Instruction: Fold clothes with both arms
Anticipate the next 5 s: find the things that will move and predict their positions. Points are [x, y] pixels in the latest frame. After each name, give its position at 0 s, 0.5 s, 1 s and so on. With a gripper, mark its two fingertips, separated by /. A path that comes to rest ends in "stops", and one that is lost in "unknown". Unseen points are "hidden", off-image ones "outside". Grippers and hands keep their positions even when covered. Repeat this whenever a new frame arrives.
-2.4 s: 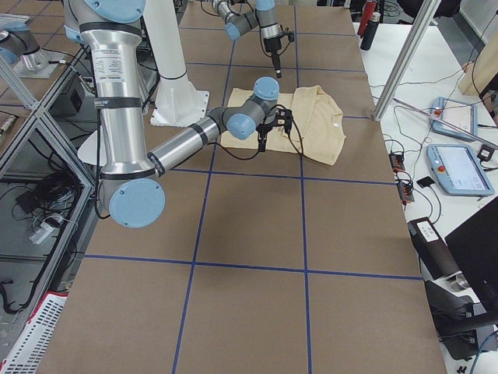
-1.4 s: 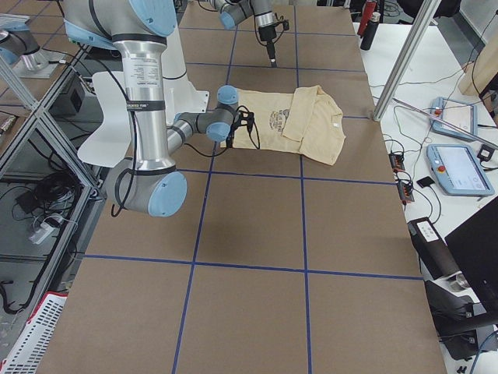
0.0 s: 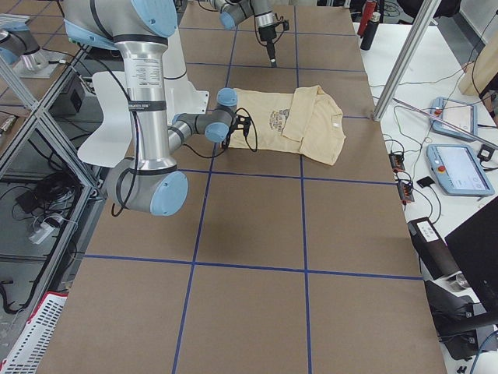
robot's left gripper: [274, 64]/[275, 68] [274, 64]/[275, 68] [274, 65]/[275, 68] [274, 64]/[274, 68] [265, 62]/[266, 66] [247, 74]/[247, 79] [237, 79]/[237, 84] [229, 83]/[229, 88] [232, 85]/[233, 91] stops
robot's right gripper: [227, 139]/[226, 148] [226, 140]/[225, 148] [225, 143]/[225, 147] [225, 143]/[225, 143] [226, 139]/[226, 139] [232, 134]/[232, 134] [235, 133]/[235, 133] stops

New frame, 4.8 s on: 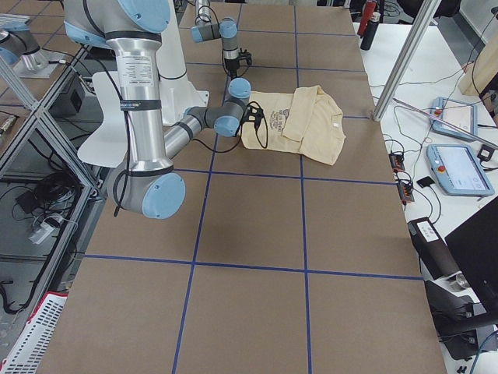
pale yellow shirt: [289, 122] [289, 122] [289, 122] [289, 122] [289, 122] [283, 122] [277, 121] [273, 121] [279, 122] [286, 122] [290, 121]
robot's left gripper: [235, 85]/[236, 93] [234, 87]/[235, 94] [235, 89]/[236, 94] [235, 91]/[236, 92] [236, 89]/[236, 89] [235, 83]/[235, 83] [229, 79]/[229, 79] [216, 80]/[216, 80] [226, 71]/[226, 71] [254, 64]/[254, 64] [285, 64]/[285, 64]
robot's right gripper: [236, 133]/[236, 133] [236, 134]/[236, 134] [236, 134]/[236, 134] [236, 134]/[236, 134] [236, 134]/[236, 134] [233, 131]/[233, 131] [218, 130]/[218, 130] [209, 132]/[209, 132] [225, 127]/[225, 127] [258, 127]/[258, 127] [283, 130]/[283, 130]

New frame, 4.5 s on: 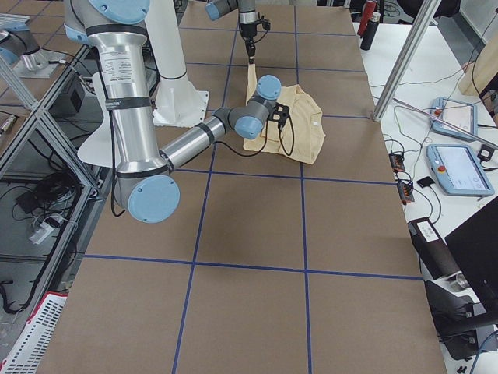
robot's left gripper: [252, 64]/[253, 64] [284, 64]/[284, 64] [300, 70]/[300, 70] [303, 77]/[303, 77] [307, 82]/[307, 82] [305, 87]/[305, 87] [304, 88]/[305, 88] [307, 85]/[307, 85] [308, 84]/[308, 84] stops
robot's right gripper: [257, 126]/[256, 126] [282, 130]/[282, 130] [297, 134]/[297, 134] [305, 139]/[305, 139] [310, 141]/[310, 141] [305, 142]/[305, 142] [307, 144]/[307, 144] [313, 149]/[313, 149] [314, 151]/[314, 151] stops

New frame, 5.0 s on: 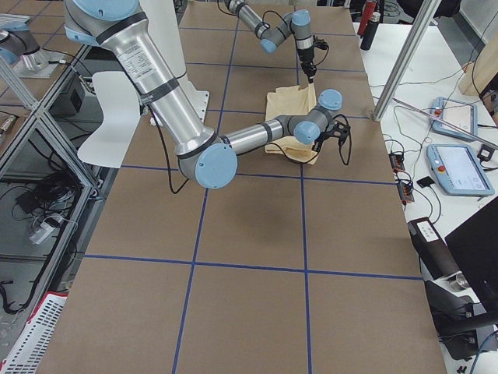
pale yellow shirt: [295, 125] [295, 125] [295, 125] [295, 125] [295, 125] [295, 125] [295, 125] [295, 125] [295, 125] [292, 128] [287, 133]
robot's left gripper: [311, 83]/[311, 83] [310, 84]/[311, 84] [309, 85]/[310, 86] [306, 81]/[312, 85] [304, 78]/[311, 82] stops
robot's right gripper: [317, 150]/[317, 150] [316, 148]/[316, 148] [316, 144]/[316, 145] [319, 141]/[317, 147] [309, 131]/[304, 148] [287, 133]/[281, 150] [271, 136]/[266, 152] [269, 139]/[264, 152] [268, 143]/[265, 152] [267, 147]/[267, 148] [265, 148]/[264, 148]

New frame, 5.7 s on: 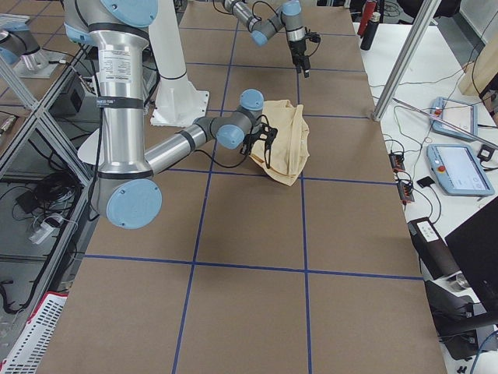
pale yellow shirt: [279, 139] [269, 141] [260, 143] [250, 145] [241, 146] [232, 146] [226, 146] stops
robot's left gripper: [299, 74]/[306, 78] [297, 72]/[304, 76] [296, 72]/[303, 75] [295, 71]/[301, 75] [294, 72]/[300, 76] [293, 73]/[299, 76] [291, 74]/[297, 78] [275, 82]/[281, 86] [253, 93]/[261, 97] [243, 100]/[251, 105] [242, 108]/[250, 113]
robot's right gripper: [249, 153]/[248, 154] [235, 155]/[235, 155] [220, 147]/[220, 148] [206, 144]/[205, 145] [189, 142]/[189, 143] [180, 140]/[180, 141] [187, 138]/[184, 142] [234, 123]/[227, 139] [263, 117]/[257, 135] [273, 113]/[267, 131] [274, 113]/[268, 131]

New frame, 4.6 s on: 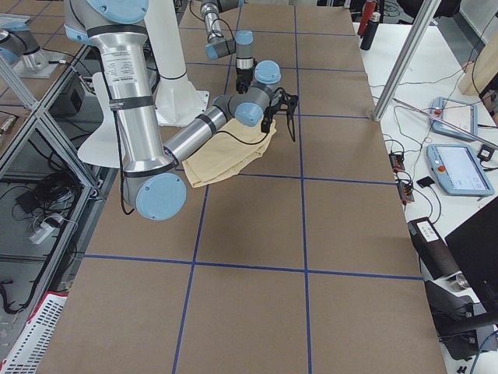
pale yellow shirt: [226, 146] [226, 146] [226, 146] [226, 146] [226, 146] [226, 146] [228, 145] [231, 143] [240, 137] [252, 130] [262, 125]
robot's left gripper: [242, 102]/[250, 107] [242, 108]/[250, 114] [240, 109]/[248, 115] [238, 112]/[243, 116] [238, 113]/[242, 117] [238, 114]/[242, 117] [241, 115]/[241, 115] [250, 112]/[250, 112] [263, 108]/[264, 108] [278, 104]/[278, 104] [292, 102]/[292, 102]

